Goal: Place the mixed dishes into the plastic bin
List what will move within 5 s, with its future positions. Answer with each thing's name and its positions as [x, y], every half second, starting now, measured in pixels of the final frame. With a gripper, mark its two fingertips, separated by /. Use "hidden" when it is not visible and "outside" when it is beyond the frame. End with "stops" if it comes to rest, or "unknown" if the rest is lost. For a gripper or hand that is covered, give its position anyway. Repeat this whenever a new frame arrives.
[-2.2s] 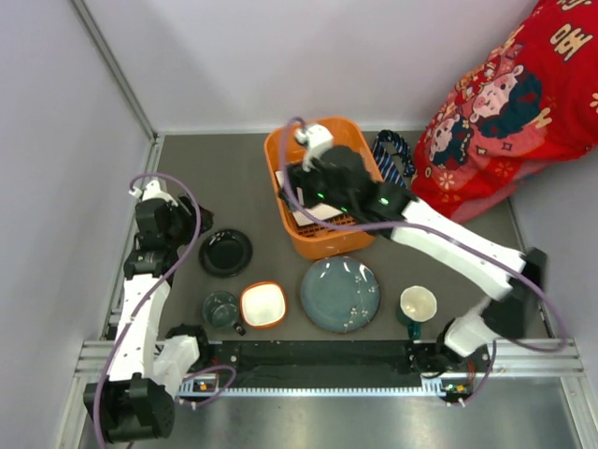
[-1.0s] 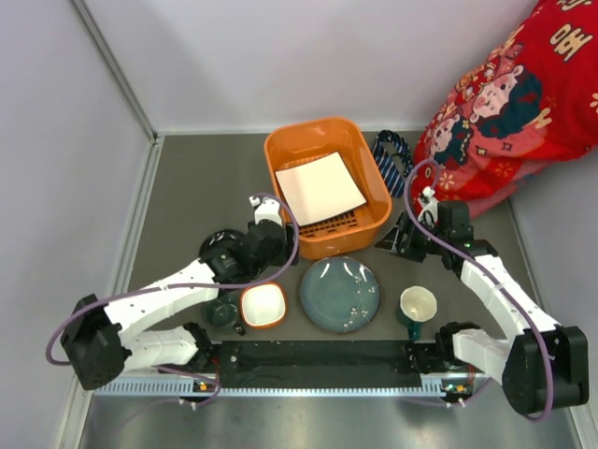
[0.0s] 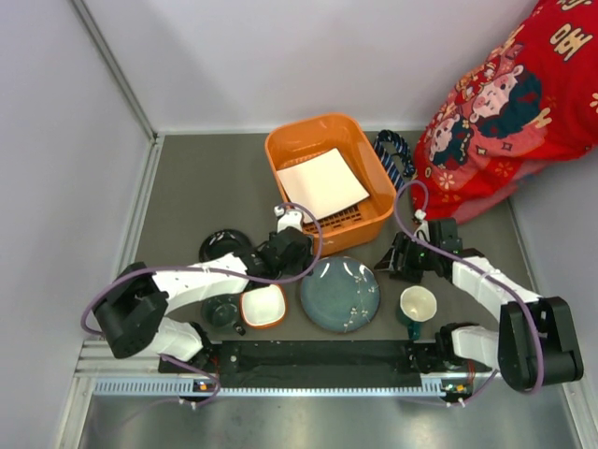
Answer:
large blue-gray plate: [339, 294] [339, 294] [339, 294] [339, 294] [339, 294] [338, 294] [338, 293] [338, 289] [341, 287] [344, 284] [343, 279]
robot's left gripper: [291, 259]/[311, 261] [285, 266]/[305, 267] [286, 271]/[306, 272] [290, 275]/[308, 276] [299, 275]/[310, 275] [303, 275]/[310, 275] [298, 275]/[311, 275] [290, 267]/[311, 267] [284, 264]/[308, 263] [284, 261]/[309, 260] [286, 255]/[310, 254]
robot's right gripper: [375, 268]/[389, 274] [372, 271]/[385, 278] [364, 274]/[375, 279] [361, 273]/[370, 279] [360, 274]/[368, 279] [363, 278]/[365, 279] [363, 276]/[365, 277] [364, 270]/[365, 271] [367, 265]/[368, 265] [371, 262]/[372, 262] [371, 255]/[372, 255]

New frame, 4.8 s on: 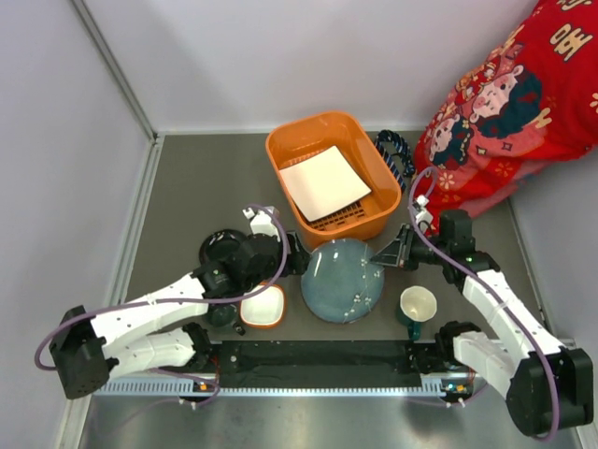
large blue-gray plate: [343, 281] [342, 276] [342, 262] [342, 237] [339, 223] [339, 216] [341, 220] [344, 221] [346, 230] stops
robot's left gripper: [286, 256]/[310, 256] [285, 253]/[308, 252] [283, 247]/[307, 245] [289, 237]/[311, 234] [297, 235]/[317, 231] [309, 226]/[312, 225] [314, 224]/[315, 223] [318, 224]/[319, 224] [319, 230]/[320, 229] stops
robot's right gripper: [371, 258]/[372, 258] [373, 255]/[373, 256] [374, 243]/[375, 243] [377, 221]/[377, 221] [375, 209]/[375, 210] [375, 207]/[375, 207] [375, 211]/[377, 214] [375, 213]/[378, 217] [373, 220]/[378, 224] [374, 220]/[380, 224] [370, 220]/[374, 224]

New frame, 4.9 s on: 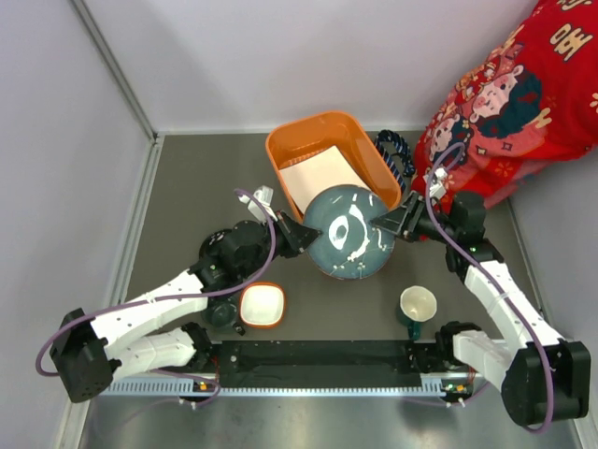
large blue-gray plate: [349, 232] [345, 214] [342, 197] [339, 163] [328, 147] [322, 158] [318, 166] [315, 166] [313, 167] stops
robot's left gripper: [320, 231]/[321, 230] [316, 225]/[323, 221] [301, 212]/[316, 205] [284, 218]/[299, 208] [279, 221]/[295, 210] [275, 223]/[291, 212] [272, 222]/[288, 211] [270, 223]/[286, 212] [266, 227]/[281, 216] stops
robot's right gripper: [371, 220]/[376, 224] [369, 217]/[369, 217] [367, 195]/[367, 195] [364, 156]/[364, 157] [356, 139]/[356, 139] [340, 155]/[340, 155] [340, 161]/[341, 161] [336, 161]/[336, 162] [334, 161]/[336, 162] [324, 163]/[339, 171] [322, 166]/[341, 176]

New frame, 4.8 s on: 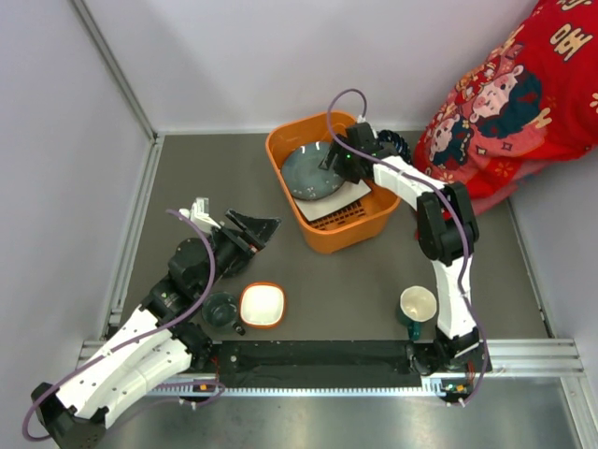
large blue-gray plate: [314, 171] [316, 172] [319, 173] [321, 174] [322, 175] [323, 176] [323, 183] [319, 196] [317, 202] stops
orange plastic bin: [333, 181] [335, 181] [336, 180] [338, 180] [339, 181] [340, 182] [337, 192] [329, 208] [327, 214] stops
white square plate: [324, 183] [326, 183] [329, 182] [331, 182] [332, 182] [332, 183] [330, 191] [324, 205] [322, 211] stops
robot's left gripper: [265, 230]/[280, 219] [265, 230]/[279, 219] [264, 231]/[278, 219] [262, 233]/[276, 222] [261, 234]/[275, 223] [256, 233]/[274, 221] [250, 233]/[269, 219] [245, 235]/[264, 221] [244, 236]/[263, 221] [246, 239]/[267, 223] [238, 231]/[258, 213]
robot's right gripper: [322, 167]/[340, 176] [322, 167]/[344, 177] [329, 170]/[352, 180] [333, 174]/[358, 183] [335, 170]/[362, 176] [328, 215]/[357, 211] [315, 237]/[342, 233] [289, 256]/[316, 250] [304, 248]/[334, 242] [337, 237]/[369, 232] [312, 278]/[341, 261]

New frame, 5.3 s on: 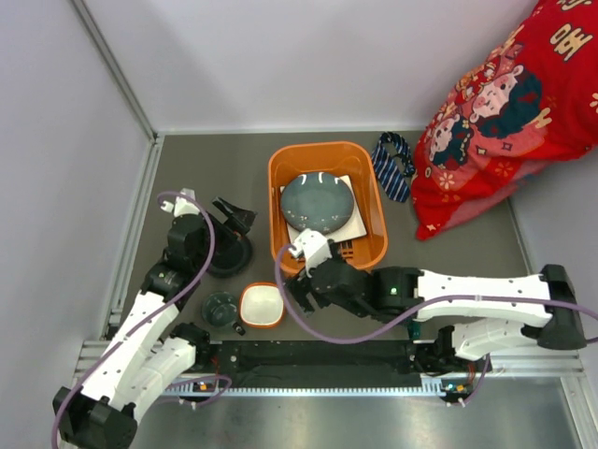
robot's left gripper: [236, 230]/[255, 213] [233, 233]/[252, 216] [204, 234]/[216, 211] [193, 247]/[203, 221] [193, 256]/[203, 231] [194, 261]/[204, 236] stops
robot's right gripper: [293, 292]/[318, 268] [267, 303]/[287, 273] [237, 224]/[262, 200] [218, 227]/[238, 210] [221, 231]/[240, 218] [227, 239]/[247, 227] [228, 241]/[248, 229] [228, 243]/[247, 231] [229, 249]/[245, 237] [233, 248]/[243, 240] [237, 245]/[237, 245]

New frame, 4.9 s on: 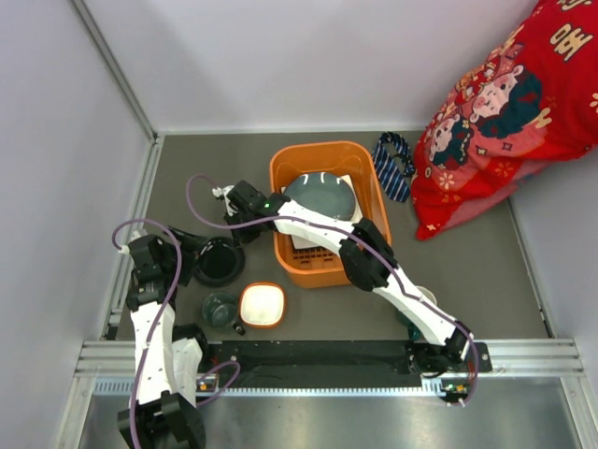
small black plate: [219, 262] [221, 261] [221, 249] [220, 227] [234, 184] [302, 147] [321, 187] [320, 188] [316, 196] [317, 200] [318, 202]
robot's left gripper: [196, 263]/[206, 239] [197, 264]/[207, 239] [197, 264]/[208, 239] [198, 261]/[209, 237] [200, 261]/[210, 236] [203, 265]/[214, 240] [204, 261]/[216, 237] stops
robot's right gripper: [237, 245]/[238, 245] [239, 245]/[239, 244] [236, 231]/[236, 231] [238, 210]/[238, 210] [254, 173]/[254, 173] [331, 136]/[332, 136] [345, 178]/[346, 178] [345, 180]/[345, 180] [340, 189]/[340, 189] [340, 194]/[342, 194] [340, 195]/[345, 195]

